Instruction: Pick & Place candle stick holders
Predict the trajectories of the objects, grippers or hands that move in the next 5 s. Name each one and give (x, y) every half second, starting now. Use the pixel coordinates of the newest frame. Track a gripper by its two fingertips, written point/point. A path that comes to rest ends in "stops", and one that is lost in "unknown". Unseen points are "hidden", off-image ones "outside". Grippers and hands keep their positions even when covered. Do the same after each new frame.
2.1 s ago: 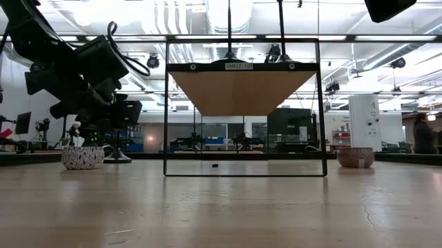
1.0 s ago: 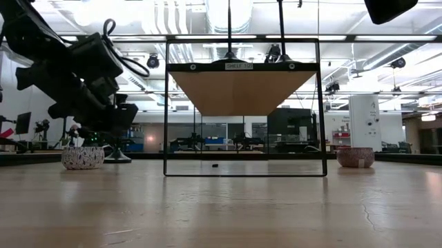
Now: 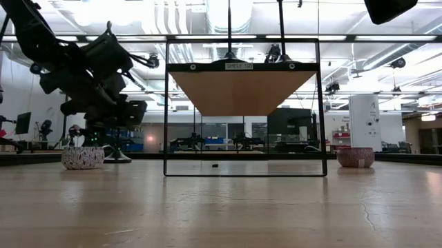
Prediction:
black candlestick holder: (118, 132) (128, 125) (157, 80) (176, 50) (180, 42) (185, 35) (190, 32) (196, 31) stops
black candlestick holder: (230, 32) (230, 32) (230, 32) (230, 32) (230, 32) (230, 32) (234, 32) (238, 32) stops
robot's left gripper: (121, 123)/(131, 124) (133, 118)/(133, 118) (160, 77)/(160, 77) (181, 19)/(181, 19) (193, 12)/(193, 12) (191, 11)/(191, 11) (198, 16)/(198, 15) (204, 18)/(204, 18) (205, 17)/(205, 15) (202, 25)/(202, 19) (198, 30)/(198, 18)

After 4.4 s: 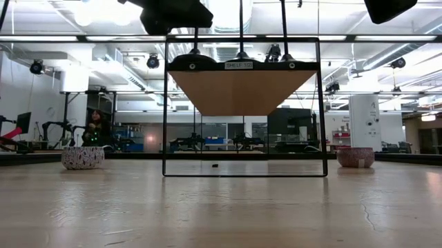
robot's left gripper: (204, 21)/(205, 17) (200, 29)/(201, 19) (181, 37)/(180, 27) (153, 70)/(158, 65) (153, 46)/(161, 38) outside outside stops
robot's right gripper: outside outside outside (364, 7)/(349, 28) (357, 73)/(362, 82) (347, 111)/(356, 113) (350, 134)/(358, 133) (353, 147)/(360, 144) (358, 152)/(363, 150) (361, 156)/(363, 155) (356, 151)/(356, 151)

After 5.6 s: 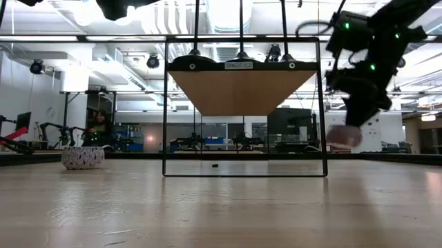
pink candle bowl: (344, 136) (314, 93) hidden hidden hidden hidden hidden hidden hidden hidden hidden
robot's left gripper: outside outside outside outside outside outside outside outside (169, 4)/outside (156, 26)/(158, 16) (111, 71)/(108, 62)
robot's right gripper: (346, 135)/(346, 135) (320, 91)/(320, 91) (285, 80)/(285, 80) (269, 92)/(269, 92) (261, 95)/(261, 95) (261, 96)/(261, 96) (259, 95)/(260, 96) (266, 89)/(268, 90) (280, 60)/(280, 60) (304, 44)/(304, 44) (322, 38)/(322, 38)

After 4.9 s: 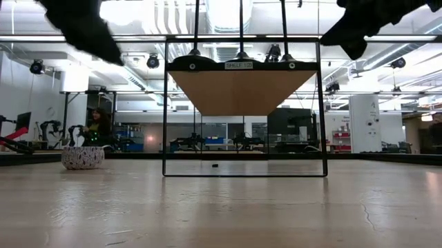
white speckled candle bowl: (83, 158) (83, 158) (83, 158) (82, 158) (80, 158) (81, 152) (105, 122) (129, 92) (143, 74) hidden hidden
robot's left gripper: (118, 58)/(115, 49) (86, 110)/(82, 109) (83, 120)/(80, 121) (71, 137)/(67, 140) (73, 139)/(70, 142) (74, 140)/(71, 141) (77, 140)/(77, 140) (123, 88)/(123, 88) (168, 61)/(168, 61) (203, 65)/(203, 65) (214, 84)/(214, 84)
robot's right gripper: (320, 44)/(320, 44) (334, 20)/(334, 20) (338, 24)/(338, 24) (338, 27)/(338, 27) (336, 28)/(336, 28) (333, 41)/(333, 41) (333, 40)/(333, 40) (334, 41)/(334, 41) (335, 46)/(335, 46) (336, 48)/(336, 48) (336, 51)/(336, 51)

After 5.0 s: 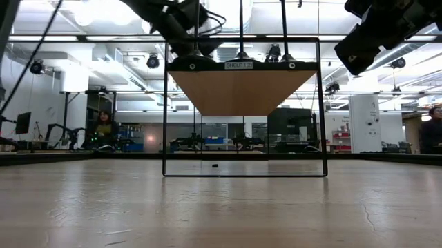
blue-grey candle bowl: hidden hidden hidden hidden hidden hidden hidden hidden hidden (29, 127) (105, 73)
robot's left gripper: (214, 84)/(214, 84) (219, 91)/(219, 91) (218, 92)/(221, 90) (188, 72)/(191, 69) (120, 61)/(119, 56) (34, 77)/(24, 69) outside outside outside (26, 117)/(26, 117) (105, 69)/(105, 69)
robot's right gripper: (336, 51)/(336, 51) (337, 54)/(337, 54) (337, 54)/(337, 54) (338, 56)/(338, 56) (340, 64)/(340, 64) (336, 56)/(336, 56) (338, 60)/(338, 60) (338, 60)/(338, 60) (338, 61)/(338, 61) (338, 62)/(338, 62) (341, 71)/(341, 72)

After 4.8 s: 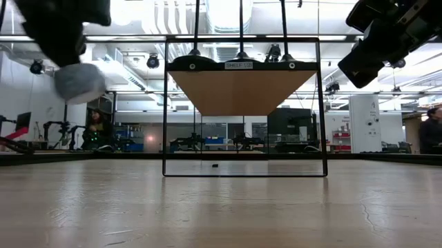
blue-grey candle bowl: (79, 83) (140, 62) (182, 54) hidden hidden hidden hidden hidden hidden hidden hidden
robot's left gripper: (80, 80)/(80, 80) (129, 59)/(129, 59) (169, 52)/(169, 52) (200, 76)/(200, 76) (207, 90)/(207, 90) (207, 91)/(209, 89) (204, 78)/(205, 77) (205, 89)/(206, 89) (215, 88)/(215, 88) (221, 98)/(221, 98) (218, 93)/(218, 93)
robot's right gripper: (340, 67)/(340, 67) (340, 74)/(340, 74) (340, 74)/(340, 74) (340, 74)/(340, 74) (340, 74)/(340, 74) (340, 74)/(340, 74) (342, 78)/(342, 78) (340, 75)/(340, 75) stops

